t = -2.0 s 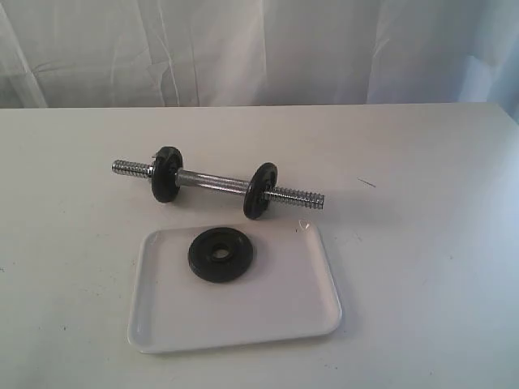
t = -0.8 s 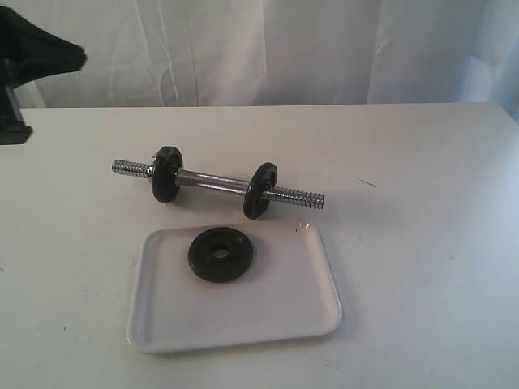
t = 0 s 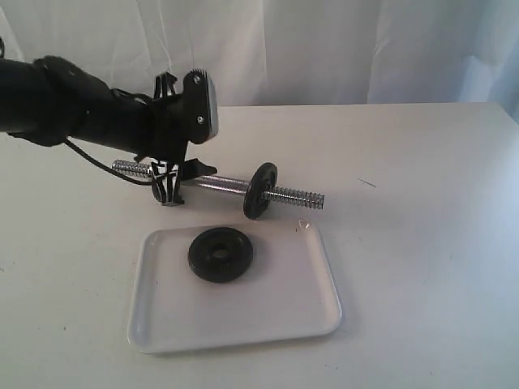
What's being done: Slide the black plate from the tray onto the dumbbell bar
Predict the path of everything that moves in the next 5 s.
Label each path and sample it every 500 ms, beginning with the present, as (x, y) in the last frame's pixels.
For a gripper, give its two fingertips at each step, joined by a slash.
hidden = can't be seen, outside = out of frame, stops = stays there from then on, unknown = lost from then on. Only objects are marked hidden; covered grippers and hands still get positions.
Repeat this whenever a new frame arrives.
chrome dumbbell bar with black plates: (216, 184) (216, 184) (216, 184) (213, 180) (211, 178) (212, 185) (214, 187) (218, 183) (212, 176) (179, 183) (146, 190)
robot's left gripper: (210, 130)/(216, 173) (207, 169)/(206, 209) (231, 166)/(230, 203) (233, 176)/(232, 196) (230, 173)/(235, 192) (232, 177)/(239, 195) (235, 181)/(242, 199) (238, 176)/(245, 194) (232, 163)/(241, 181) (188, 180)/(198, 199) (155, 168)/(171, 187)

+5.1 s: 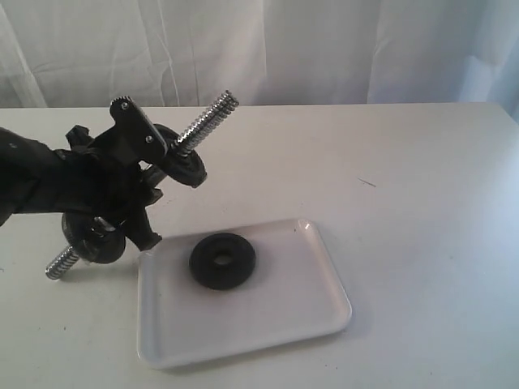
chrome dumbbell bar with black plates: (139, 191) (108, 225) (84, 235) (73, 229) (65, 228) (59, 228) (56, 228) (54, 227) stops
robot's left gripper: (148, 173)/(164, 191) (119, 201)/(136, 220) (92, 209)/(113, 226) (79, 202)/(102, 218) (70, 199)/(94, 214) (61, 199)/(86, 213) (58, 199)/(84, 212) (58, 200)/(83, 213) (57, 199)/(82, 212) stops
robot's right gripper: outside outside outside outside outside (371, 83)/(372, 83) (243, 173)/(300, 168) (184, 213)/(245, 190) (181, 204)/(247, 191) (187, 230)/(237, 189) (194, 268)/(240, 221)

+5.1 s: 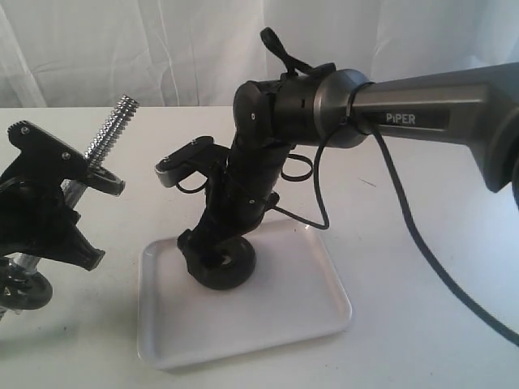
black weight plate: (222, 261) (222, 261) (220, 262) (219, 263) (218, 263) (235, 276) (236, 216) (238, 155) (236, 120) (230, 121) (225, 122)
chrome dumbbell bar with black plates: (50, 225) (50, 225) (50, 225) (50, 225) (50, 225) (50, 225) (71, 234) (91, 243) (104, 248) (106, 245) (109, 243)
robot's left gripper: (53, 198)/(79, 211) (53, 198)/(79, 211) (53, 198)/(79, 211) (53, 198)/(79, 211) (53, 198)/(79, 211) (53, 198)/(79, 211) (76, 206)/(99, 220) (101, 217)/(122, 233) (123, 230)/(140, 249) (122, 222)/(140, 241) (122, 220)/(140, 239)
robot's right gripper: (194, 273)/(240, 226) (196, 287)/(242, 242) (192, 296)/(236, 246) (192, 296)/(235, 245) (197, 291)/(238, 246) (208, 301)/(249, 254) (221, 197)/(268, 189) (215, 120)/(259, 138) (208, 111)/(251, 134) (205, 123)/(245, 148) (197, 106)/(236, 137)

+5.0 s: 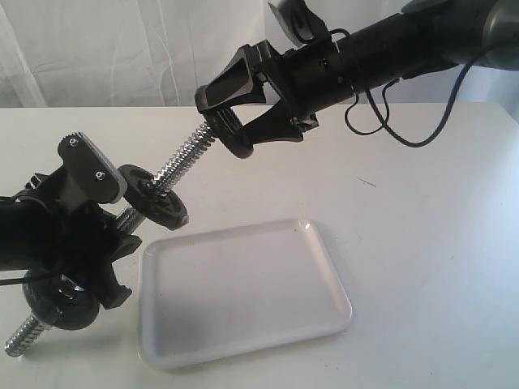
black weight plate: (225, 122) (217, 121) (208, 121) (201, 129) (193, 138) (187, 145) (182, 151) (160, 178) (134, 176) (110, 171) (88, 172)
chrome dumbbell bar with black plates: (109, 243) (108, 241) (107, 241) (107, 240) (107, 238) (107, 237) (106, 238) (102, 243) (87, 237) (73, 240) (60, 250)
robot's left gripper: (122, 220)/(140, 239) (122, 219)/(140, 239) (120, 217)/(138, 236) (118, 214)/(137, 234) (118, 214)/(136, 233) (118, 214)/(136, 233) (118, 214)/(136, 233) (116, 212)/(135, 232) (102, 211)/(123, 228) (69, 211)/(96, 219) (58, 223)/(87, 226)
robot's right gripper: (197, 106)/(236, 137) (184, 107)/(225, 137) (177, 105)/(219, 135) (166, 112)/(211, 137) (152, 134)/(198, 153) (153, 134)/(198, 153) (152, 134)/(199, 154) (149, 111)/(198, 133) (167, 42)/(214, 76) (172, 51)/(220, 85) (172, 51)/(220, 85)

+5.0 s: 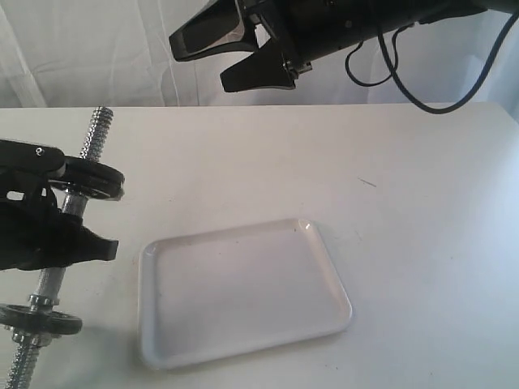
black weight plate: (88, 172) (82, 214) (92, 225) (94, 225) (97, 225) (93, 226) (61, 232) (24, 240) (7, 247) (3, 249) (9, 244)
chrome dumbbell bar with black plates: (60, 250) (70, 278) (80, 284) (83, 283) (86, 282) (84, 282) (57, 288) (18, 298) (3, 303) (1, 303) (6, 300)
robot's left gripper: (58, 223)/(87, 226) (66, 263)/(94, 256) (76, 274)/(103, 265) (78, 273)/(105, 264) (76, 258)/(109, 247) (73, 258)/(106, 246) (53, 214)/(56, 213) outside outside outside outside

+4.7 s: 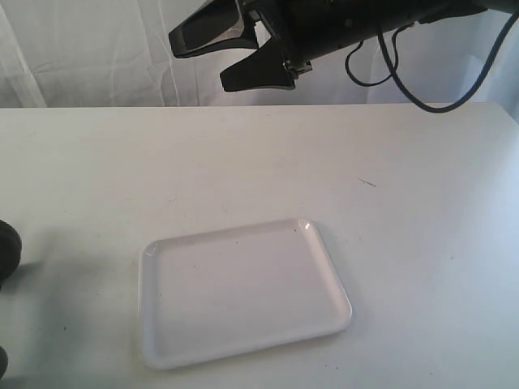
black weight plate: (2, 248) (14, 242) (25, 236) (55, 229) (89, 220) (108, 216) stops
chrome dumbbell bar with black plates: (1, 302) (10, 298) (18, 294) (51, 287) (90, 280) (108, 276) stops
robot's left gripper: outside outside outside (19, 295)/(23, 295) (24, 296)/(28, 296) (43, 268)/(47, 267) (43, 211)/(46, 211) outside outside outside outside
robot's right gripper: (171, 49)/(220, 85) (172, 48)/(220, 85) (172, 48)/(220, 85) (172, 48)/(220, 85) (172, 48)/(220, 85) (172, 48)/(220, 85) (214, 90)/(215, 90) (333, 70)/(333, 70) (411, 179)/(411, 179) (456, 196)/(457, 196) (514, 301)/(514, 301)

